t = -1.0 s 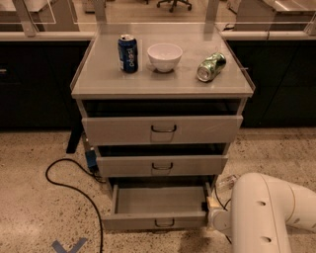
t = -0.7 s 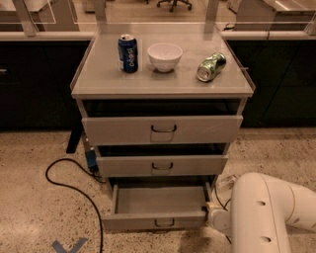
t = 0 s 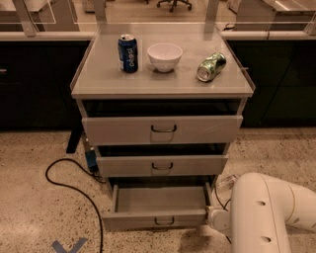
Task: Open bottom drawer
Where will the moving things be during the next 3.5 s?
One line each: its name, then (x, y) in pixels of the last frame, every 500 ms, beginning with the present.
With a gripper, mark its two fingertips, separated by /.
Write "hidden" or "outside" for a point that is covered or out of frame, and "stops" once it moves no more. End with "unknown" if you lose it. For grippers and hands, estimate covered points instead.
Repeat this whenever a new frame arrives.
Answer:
grey drawer with black handle: (159, 202) (159, 204) (159, 211) (159, 215) (159, 217) stops
robot gripper: (207, 208)/(206, 211) (208, 211)/(207, 215) (209, 220)/(209, 224) (210, 224)/(209, 228) (210, 227)/(209, 231) stops

